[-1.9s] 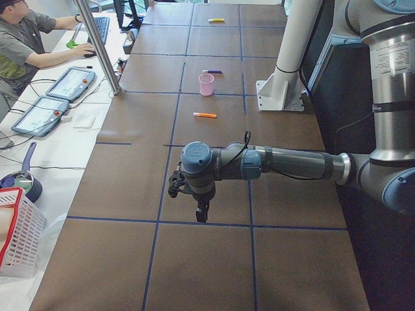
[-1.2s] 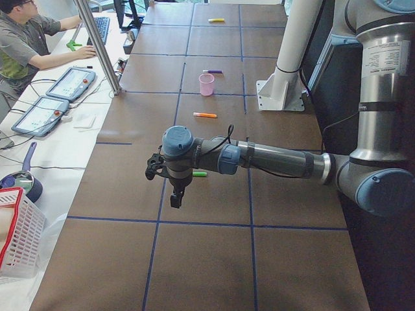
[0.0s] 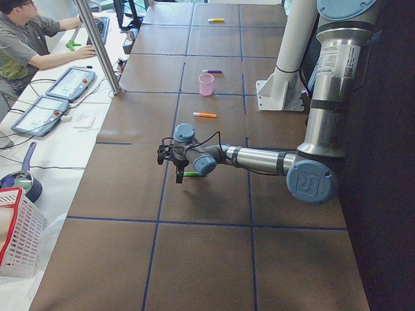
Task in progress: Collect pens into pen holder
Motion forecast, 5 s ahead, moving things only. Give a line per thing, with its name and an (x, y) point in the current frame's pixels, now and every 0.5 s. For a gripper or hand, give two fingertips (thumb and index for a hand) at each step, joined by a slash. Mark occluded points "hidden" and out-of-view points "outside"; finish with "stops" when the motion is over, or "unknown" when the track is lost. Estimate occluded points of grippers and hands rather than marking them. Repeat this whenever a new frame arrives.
green pen: (193, 174) (193, 174) (193, 174) (193, 174) (191, 150) (189, 124) (187, 98) (194, 81) (201, 68) (200, 75) (203, 80)
robot's left gripper: (179, 183)/(180, 167) (183, 181)/(185, 166) (184, 182)/(186, 168) (185, 178)/(186, 172) (183, 172)/(184, 169) (178, 137)/(179, 134) (178, 98)/(179, 96) (190, 75)/(191, 72) (194, 67)/(195, 64) (193, 73)/(193, 71) (195, 76)/(195, 73)

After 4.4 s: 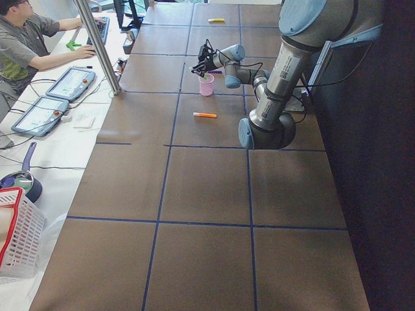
hand on the left: (92, 22)/(104, 21) (92, 22)/(103, 21) (90, 24)/(100, 23) (87, 26)/(95, 26) (85, 29)/(91, 28) stops
robot's left gripper: (192, 72)/(193, 70) (194, 77)/(195, 74) (197, 75)/(200, 65) (205, 77)/(208, 65) (204, 95)/(207, 85) (194, 105)/(200, 94) stops
robot's right gripper: outside outside outside outside (212, 1)/outside (217, 5)/(216, 1) (213, 14)/(212, 9) (212, 20)/(211, 15) (214, 21)/(212, 17) (214, 21)/(213, 18) (214, 20)/(214, 19)

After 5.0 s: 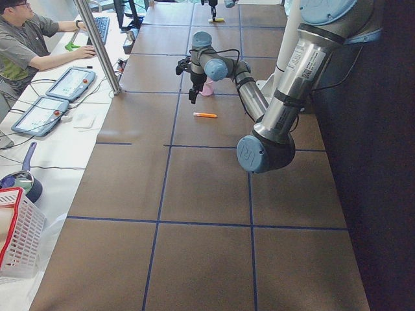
yellow pen: (216, 20) (210, 15) (204, 11) (196, 11) (188, 16) (187, 27) hidden hidden hidden hidden hidden
hand on the left: (84, 29)/(90, 29) (83, 28)/(89, 27) (82, 26)/(87, 25) (69, 35)/(70, 36) (56, 46)/(52, 51) (62, 44)/(59, 52) (63, 43)/(60, 52) (63, 43)/(60, 52) (62, 46)/(58, 55) stops
hand on the right: (89, 49)/(96, 50) (89, 49)/(96, 50) (89, 49)/(96, 50) (82, 43)/(89, 45) (71, 34)/(77, 38) (63, 32)/(68, 37) (63, 32)/(68, 36) (64, 32)/(68, 36) (65, 35)/(69, 40) (64, 37)/(69, 42) (64, 39)/(69, 43)
robot's right gripper: (214, 20)/(214, 19) (211, 18)/(211, 18) (204, 12)/(203, 11) (192, 8)/(190, 7) (185, 16)/(184, 16) (183, 32)/(182, 32) (189, 54)/(188, 54) (197, 66)/(196, 65) (202, 73)/(200, 72) (201, 76)/(200, 74) (204, 76)/(199, 70)

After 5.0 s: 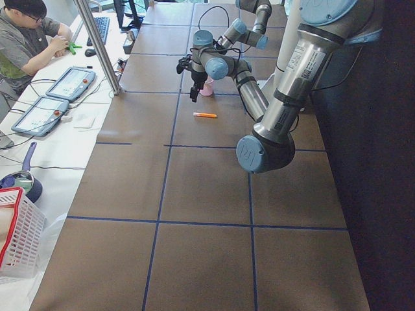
orange pen: (205, 115) (205, 115) (205, 115) (205, 115) (205, 115) (205, 115) (205, 115) (205, 115) (203, 110) (200, 103) (198, 96)
hand on the left: (63, 49)/(57, 56) (63, 49)/(57, 56) (63, 49)/(57, 56) (63, 49)/(57, 56) (63, 49)/(57, 56) (60, 49)/(56, 55) (55, 49)/(54, 54) (50, 48)/(52, 52) (48, 49)/(51, 52) (47, 51)/(50, 53) (45, 51)/(49, 54)
robot's left gripper: (195, 102)/(201, 91) (194, 104)/(200, 93) (193, 110)/(197, 98) (194, 117)/(196, 105) (198, 118)/(200, 108) (200, 119)/(201, 110) (201, 119)/(202, 112) (202, 117)/(202, 114) (202, 118)/(202, 115) (201, 113)/(202, 111) (193, 97)/(194, 95)
robot's right gripper: (203, 76)/(199, 70) (201, 71)/(196, 65) (194, 53)/(193, 48) (195, 42)/(195, 36) (199, 39)/(198, 33) stops

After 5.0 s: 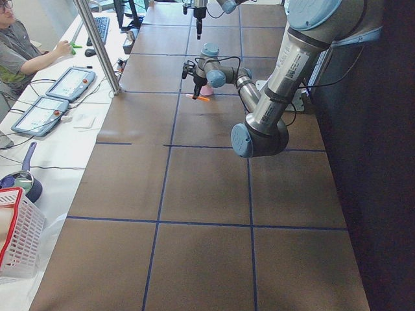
orange pen: (198, 98) (198, 84) (198, 69) (201, 74) (204, 79) (205, 80) (206, 80) hidden hidden hidden hidden
hand on the left: (45, 52)/(49, 54) (42, 48)/(44, 52) (39, 44)/(39, 50) (44, 43)/(44, 50) (49, 42)/(50, 50) outside outside outside outside outside outside
hand on the right: (67, 42)/(72, 45) (67, 42)/(73, 46) (67, 43)/(73, 46) (58, 41)/(63, 44) (48, 39)/(53, 43) outside outside outside outside outside outside
robot's left gripper: (194, 99)/(195, 97) (191, 80)/(192, 78) (195, 70)/(195, 68) (200, 73)/(200, 71) (201, 75)/(202, 71) (200, 75)/(203, 65) (197, 81)/(201, 71) (192, 94)/(196, 83) (189, 109)/(196, 97) stops
robot's right gripper: (199, 40)/(198, 34) (199, 40)/(198, 34) (199, 41)/(199, 34) (199, 41)/(198, 34) (199, 40)/(199, 34) (200, 41)/(199, 35) (202, 46)/(201, 40) (207, 55)/(207, 47) (215, 67)/(215, 59) (214, 72)/(214, 65) (212, 75)/(213, 70)

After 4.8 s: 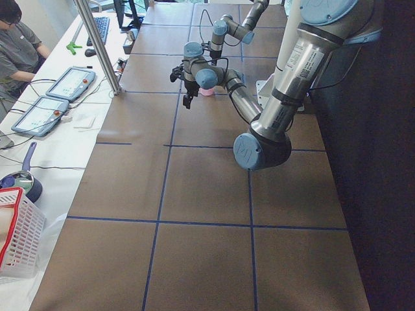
purple pen: hidden hidden hidden hidden (206, 57) (203, 54) (198, 50) hidden hidden hidden hidden
robot's left gripper: (189, 109)/(196, 98) (189, 108)/(196, 97) (189, 109)/(196, 98) (189, 109)/(196, 98) (190, 109)/(196, 98) (190, 113)/(197, 102) stops
robot's right gripper: (213, 75)/(213, 68) (212, 75)/(213, 70) (212, 73)/(212, 71) (212, 72)/(212, 70) (209, 66)/(209, 64) (199, 52)/(199, 51) (198, 52)/(198, 51) (199, 59)/(199, 58) (202, 66)/(202, 65) (203, 69)/(203, 67) (205, 71)/(206, 64)

